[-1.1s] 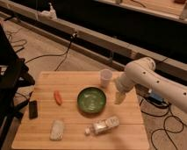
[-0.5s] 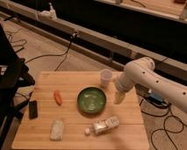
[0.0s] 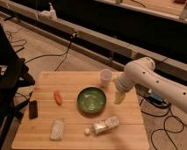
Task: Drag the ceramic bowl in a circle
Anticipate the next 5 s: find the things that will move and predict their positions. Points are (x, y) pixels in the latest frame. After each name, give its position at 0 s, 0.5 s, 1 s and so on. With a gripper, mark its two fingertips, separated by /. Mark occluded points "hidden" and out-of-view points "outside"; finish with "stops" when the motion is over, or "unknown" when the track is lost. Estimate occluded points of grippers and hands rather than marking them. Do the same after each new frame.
green ceramic bowl: (92, 100) (92, 100) (92, 100) (92, 100) (92, 100) (92, 100) (92, 99) (101, 96) (113, 93) (113, 92) (100, 92)
translucent plastic cup: (106, 78) (106, 78) (106, 78) (106, 78) (106, 78) (106, 78) (106, 78) (107, 76) (109, 74) stops
robot's right gripper: (116, 102)/(112, 82) (116, 102)/(112, 82) (115, 104)/(111, 84) (113, 107)/(107, 88) (109, 110)/(102, 93) (107, 110)/(100, 94) (104, 108)/(101, 100) (107, 101)/(107, 100) (118, 101)/(117, 100) (113, 98)/(113, 97) (101, 98)/(101, 97)

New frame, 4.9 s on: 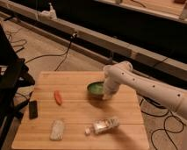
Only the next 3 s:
green ceramic bowl: (101, 90) (95, 97) (96, 95) (97, 94) (100, 93) (110, 97) (117, 100)
robot's right gripper: (103, 98)/(103, 97) (100, 106)/(100, 105) (121, 110)/(121, 109) (114, 98)/(114, 97) (100, 103)/(100, 102) (112, 113)/(112, 112) (119, 103)/(119, 102)

